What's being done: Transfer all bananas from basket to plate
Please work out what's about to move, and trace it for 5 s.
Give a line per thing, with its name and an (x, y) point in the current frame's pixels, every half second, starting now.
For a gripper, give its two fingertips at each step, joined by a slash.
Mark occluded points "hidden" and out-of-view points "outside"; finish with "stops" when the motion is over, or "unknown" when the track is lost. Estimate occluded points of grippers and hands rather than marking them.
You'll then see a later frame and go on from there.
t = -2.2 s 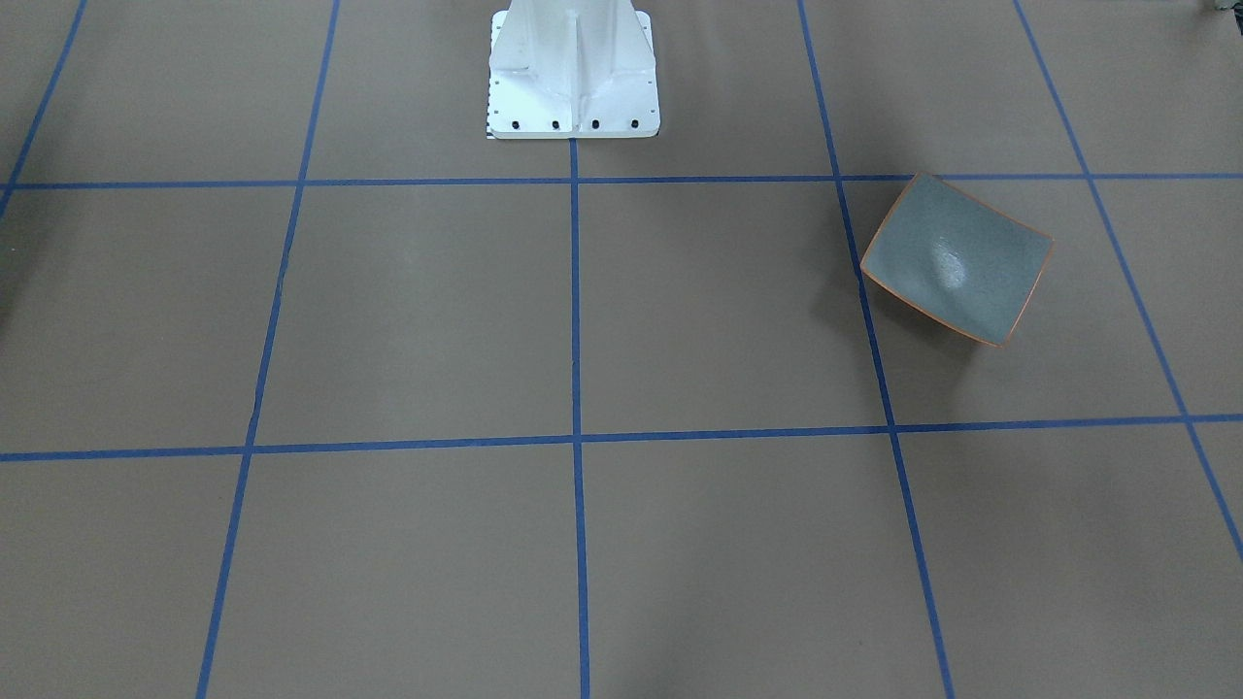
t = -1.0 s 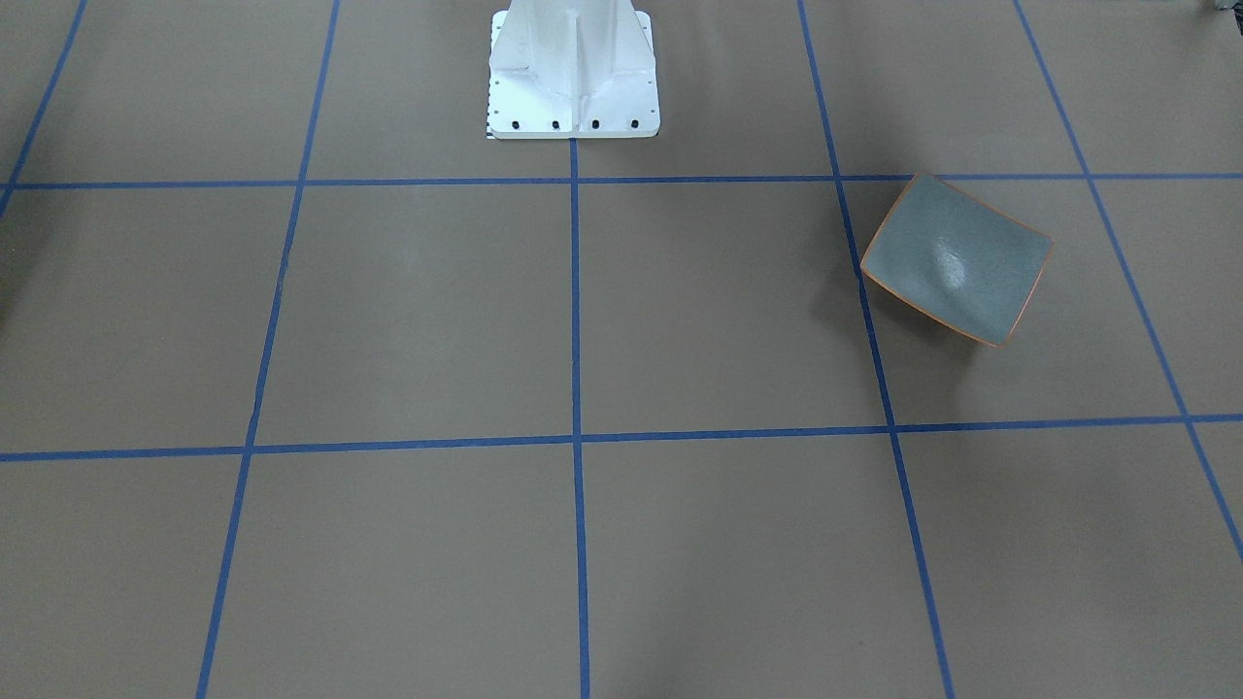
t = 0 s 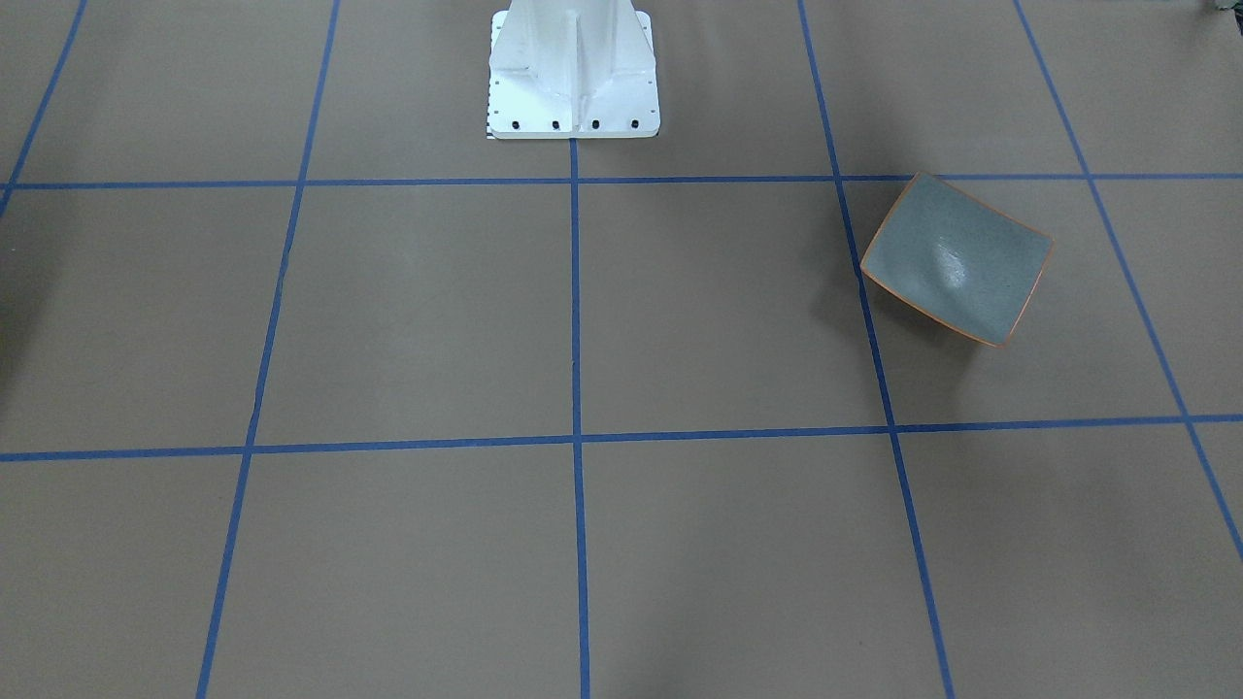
small yellow banana: hidden hidden hidden hidden hidden (369, 325) (433, 283) (497, 241) (534, 210) (549, 189) (563, 169)
robot's left gripper: outside outside outside outside (1170, 300)/(1101, 247) (925, 250)/(869, 183) (678, 170)/(626, 91) (622, 148)/(571, 67) (618, 150)/(567, 68) (613, 156)/(562, 77) (583, 143)/(538, 72)
robot's right gripper: outside outside outside outside (200, 363)/(168, 366) (383, 332)/(351, 337) (476, 289)/(442, 297) (526, 242)/(491, 253) (551, 205)/(516, 216) (567, 175)/(532, 188) (579, 158)/(544, 173)

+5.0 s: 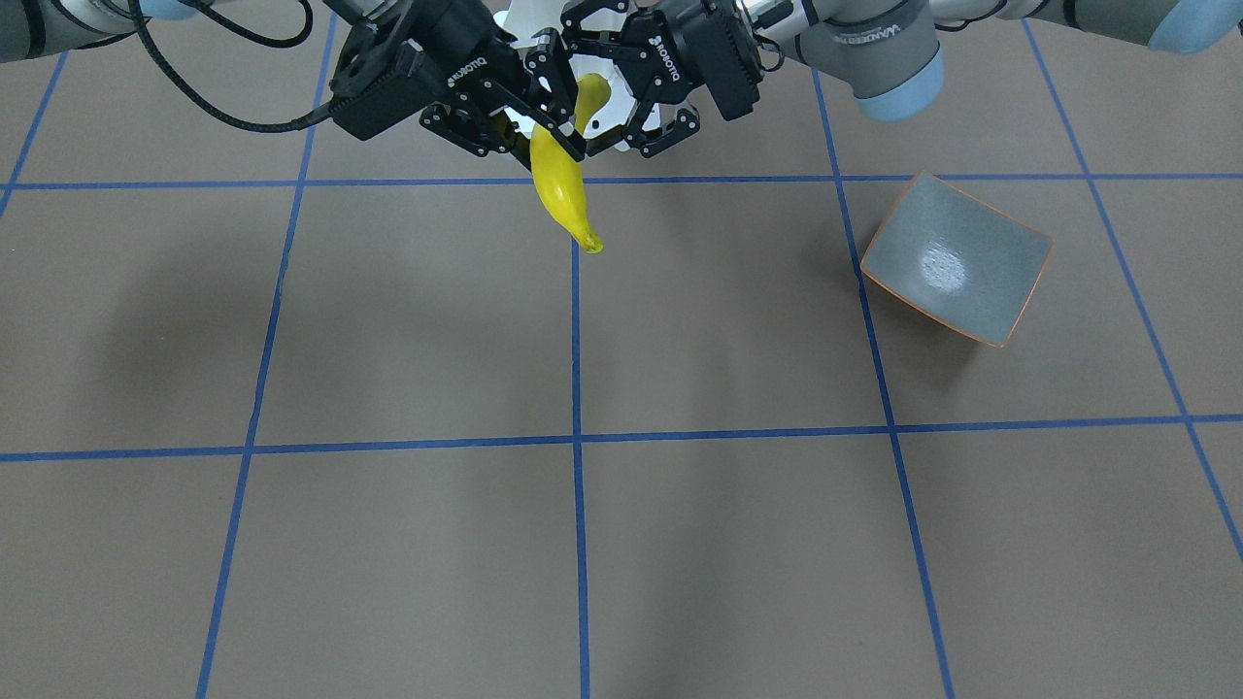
small yellow banana: (563, 169) (567, 165) (580, 163) (708, 190) (837, 218) (905, 237) (930, 251) (952, 264) (958, 264) stops
robot's left gripper: (584, 144)/(538, 72) (560, 123)/(540, 92) (569, 130)/(549, 100) (671, 161)/(652, 138) (813, 200)/(794, 186) (918, 209)/(898, 199) (953, 230)/(930, 222) (973, 238)/(929, 223) (1005, 233)/(948, 207) stops
robot's right gripper: (579, 158)/(544, 174) (583, 152)/(548, 169) (581, 130)/(502, 174) (449, 237)/(367, 269) (254, 387)/(160, 407) (118, 423)/(12, 442) (20, 422)/outside outside outside outside outside

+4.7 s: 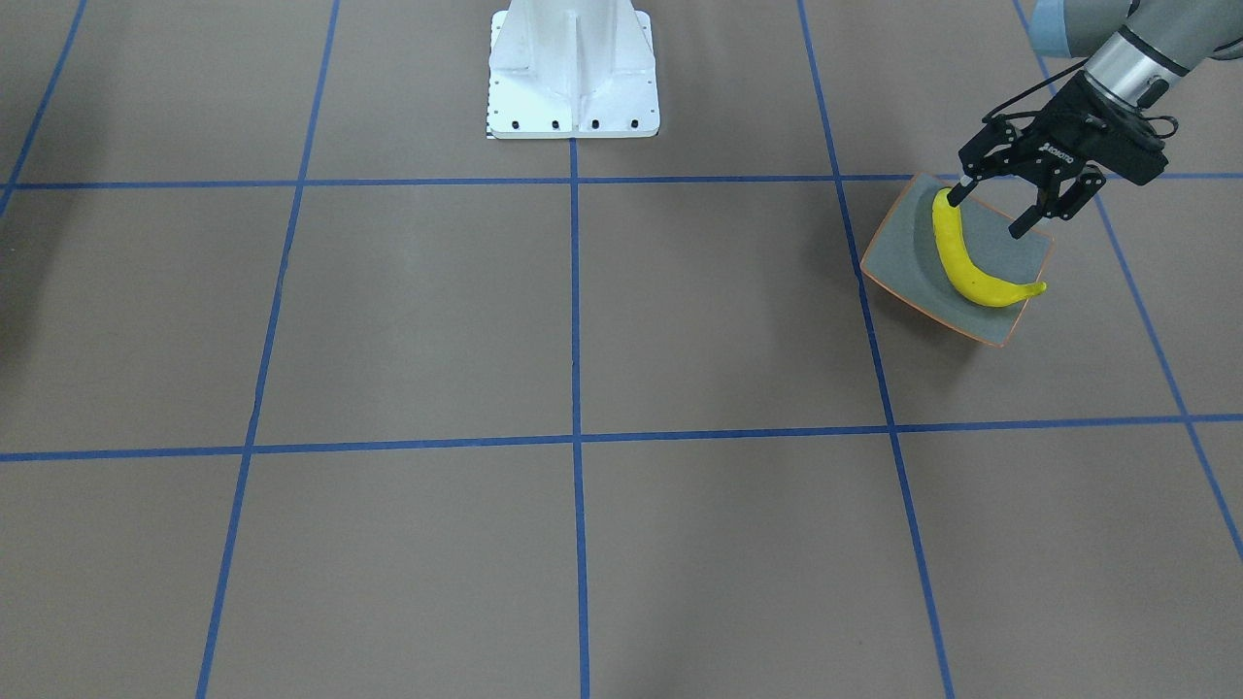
long yellow banana: hidden hidden hidden hidden hidden hidden hidden hidden hidden (58, 369) (304, 313)
robot's left gripper: (1009, 235)/(952, 205) (1007, 236)/(950, 206) (1007, 236)/(950, 206) (1007, 236)/(950, 205) (1007, 235)/(949, 205) (1006, 236)/(948, 206) (1002, 240)/(945, 209) (987, 250)/(930, 217) (914, 257)/(858, 215) (775, 225)/(722, 163) (694, 197)/(641, 124)
robot's right gripper: outside outside outside outside outside outside outside outside outside (131, 337)/(98, 347) (396, 281)/(365, 293)

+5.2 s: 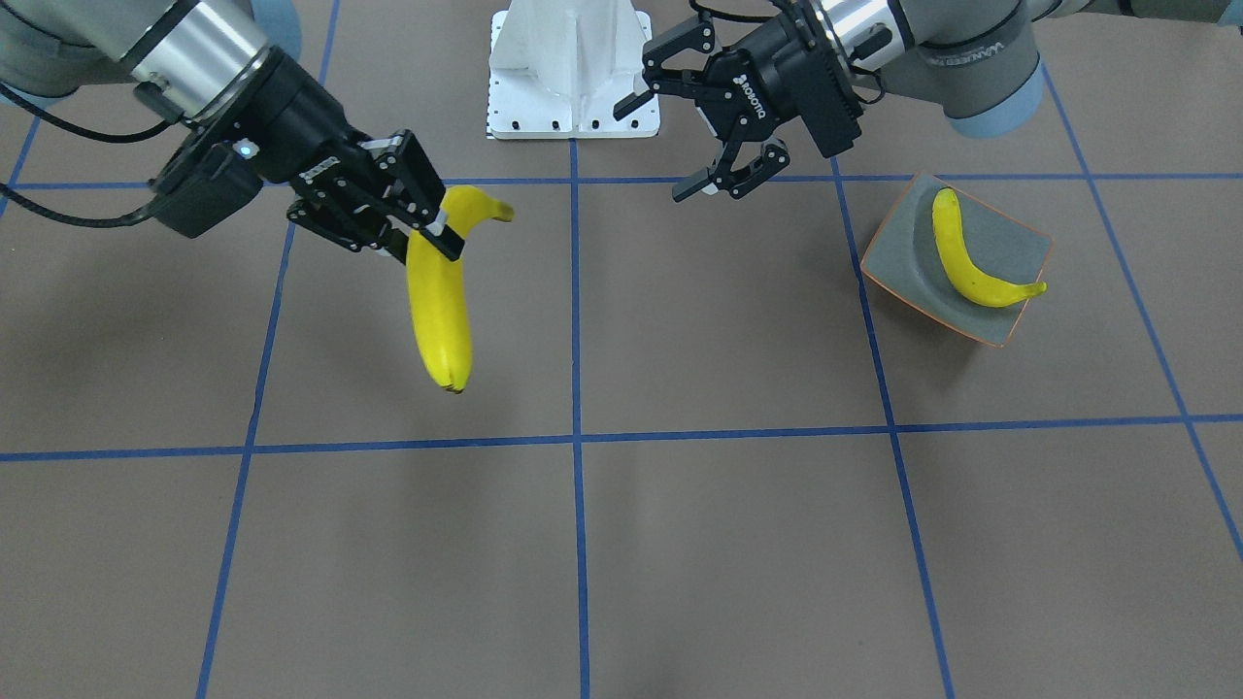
long yellow banana: (443, 282) (513, 245) (579, 211) (586, 198) (594, 187) (607, 192) (620, 198) (748, 214) (886, 231) (933, 240) (940, 250)
robot's left gripper: (664, 188)/(611, 113) (640, 176)/(588, 99) (634, 174)/(582, 97) (621, 166)/(572, 92) (595, 145)/(567, 102) (591, 140)/(568, 105) (617, 150)/(595, 118) (738, 167)/(718, 143) (858, 195)/(837, 179) (914, 204)/(891, 191) (933, 230)/(906, 217)
robot's right gripper: (473, 247)/(442, 261) (560, 211)/(528, 226) (591, 176)/(559, 194) (599, 160)/(567, 178) (600, 158)/(569, 177) (606, 150)/(552, 185) (568, 153)/(497, 199) (439, 263)/(356, 286) (250, 330)/(151, 343) (83, 342)/outside outside

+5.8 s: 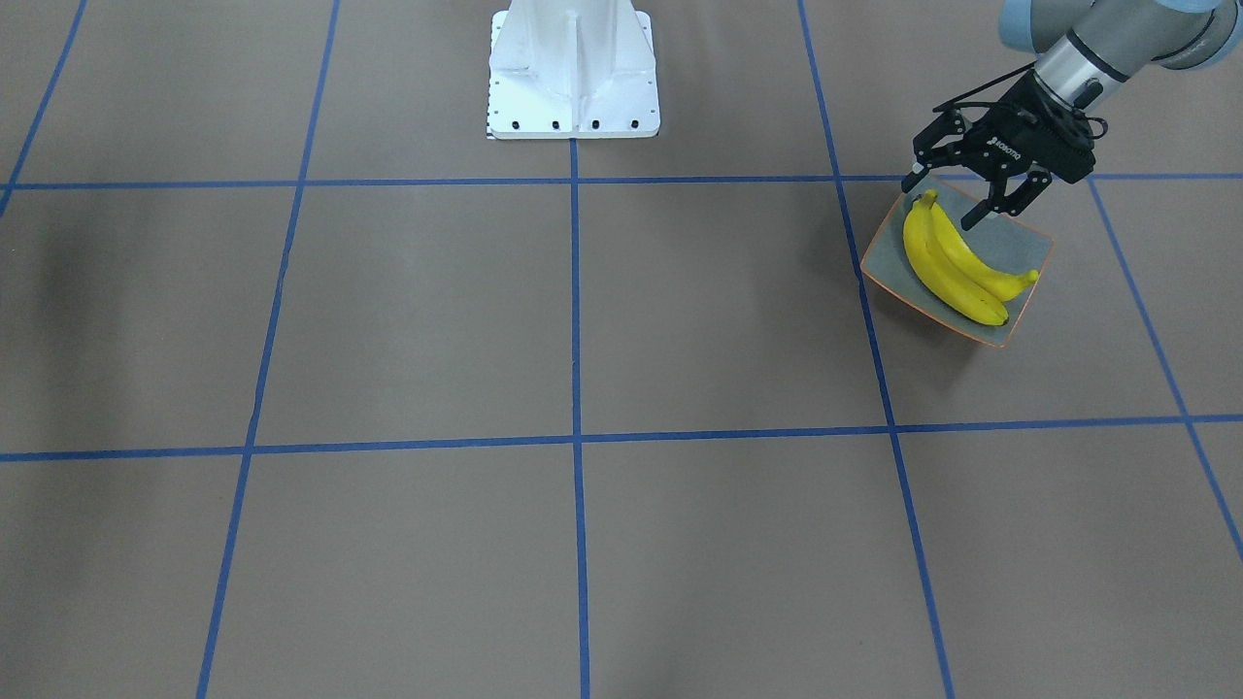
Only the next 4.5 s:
robot's left gripper: (960, 226)/(905, 191) (957, 226)/(902, 190) (955, 226)/(901, 189) (953, 227)/(899, 190) (954, 228)/(899, 191) (953, 229)/(898, 192) (947, 232)/(892, 194) (924, 232)/(870, 191) (850, 221)/(799, 171) (750, 175)/(701, 105)
robot's right gripper: outside outside outside outside outside outside outside outside outside (125, 288)/(97, 295)

